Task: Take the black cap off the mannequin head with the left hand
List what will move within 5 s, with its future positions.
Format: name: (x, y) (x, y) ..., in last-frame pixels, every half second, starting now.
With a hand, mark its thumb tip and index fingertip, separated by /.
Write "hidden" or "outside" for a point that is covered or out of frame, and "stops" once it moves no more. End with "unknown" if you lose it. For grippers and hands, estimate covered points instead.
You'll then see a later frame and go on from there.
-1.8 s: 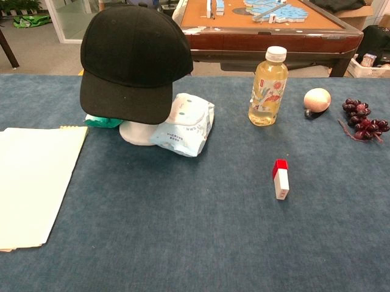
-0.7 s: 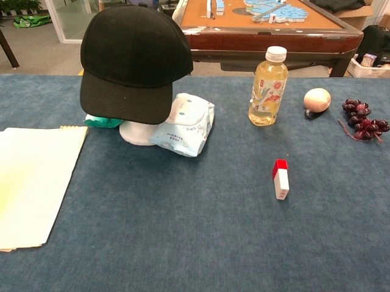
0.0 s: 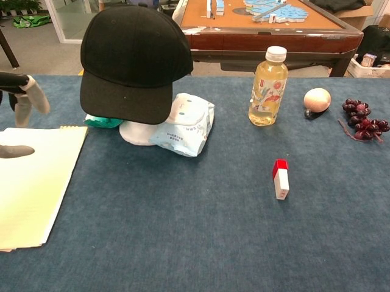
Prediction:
black baseball cap: (135, 63) (135, 63) (135, 63) (135, 63) (135, 63) (135, 63) (135, 60) (136, 57) (136, 53) (136, 46) (137, 38)
left robot hand: (34, 150)/(47, 113) (75, 142)/(85, 108) (105, 140)/(116, 107) (115, 132)/(126, 100) (119, 127)/(130, 95) (119, 122)/(135, 78) (119, 112)/(133, 79) (119, 101)/(129, 84) (120, 91)/(128, 82) (125, 71)/(132, 65) (132, 46)/(139, 42)

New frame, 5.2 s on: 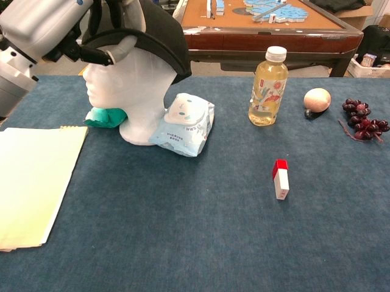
black baseball cap: (137, 36) (138, 33) (138, 31) (137, 29) (140, 26) (139, 24) (137, 22) (137, 21) (137, 20) (139, 18) (138, 16)
left robot hand: (135, 37)/(142, 33) (143, 20)/(149, 16) (146, 7)/(152, 3) (143, 0)/(149, 0) (149, 0)/(155, 0) (151, 0)/(157, 0) outside outside outside outside outside

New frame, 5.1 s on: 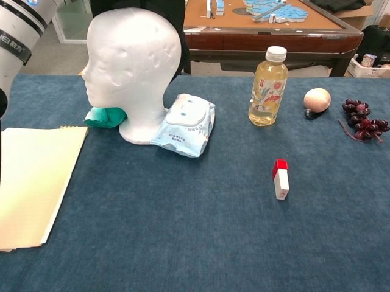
black baseball cap: (138, 16) (116, 16) (83, 23) (47, 33) (25, 54) (10, 80) (6, 92) (5, 97) (5, 107) (2, 126) (2, 139)

